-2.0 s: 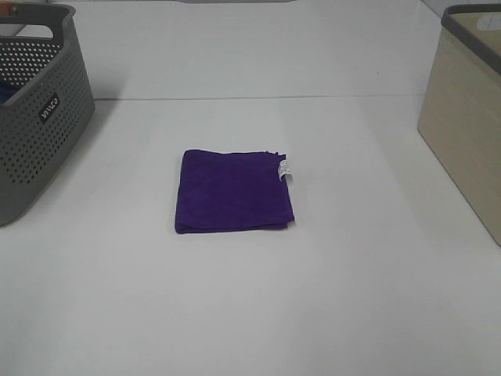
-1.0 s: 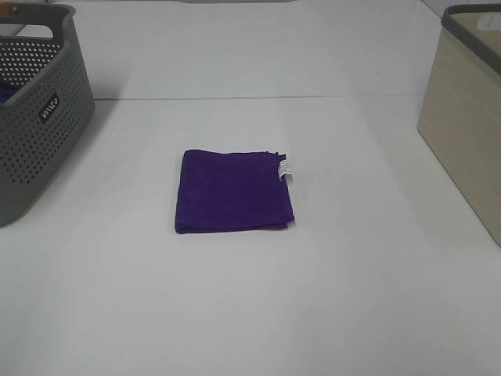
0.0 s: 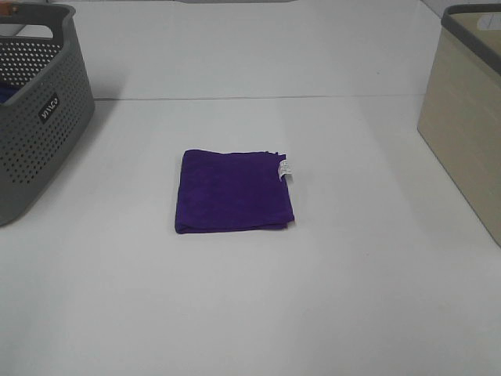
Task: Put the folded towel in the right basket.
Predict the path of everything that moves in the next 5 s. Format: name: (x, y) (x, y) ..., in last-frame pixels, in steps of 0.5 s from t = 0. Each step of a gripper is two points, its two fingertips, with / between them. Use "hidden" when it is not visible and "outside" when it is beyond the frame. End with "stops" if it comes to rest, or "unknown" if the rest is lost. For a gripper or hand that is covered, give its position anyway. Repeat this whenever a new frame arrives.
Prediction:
folded purple towel: (234, 191) (234, 191) (234, 191) (234, 191) (234, 191) (234, 191) (234, 191) (234, 191) (234, 191) (232, 191) (204, 189)
black robot gripper: outside outside outside outside outside (373, 101)/(449, 122) (289, 134)/(348, 159) (265, 157)/(317, 183) (262, 169)/(311, 192) (235, 171)/(286, 194) (219, 184)/(247, 196)

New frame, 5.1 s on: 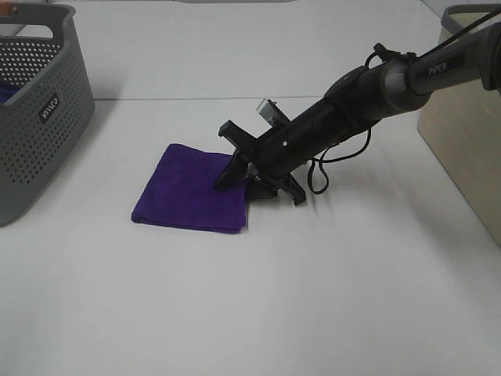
folded purple towel: (196, 189) (195, 189) (220, 175) (261, 98) hidden hidden hidden hidden hidden hidden hidden
black robot gripper: (215, 187)/(236, 197) (221, 195)/(232, 196) (240, 160)/(249, 160) (262, 66)/(272, 67) outside outside outside outside outside outside outside

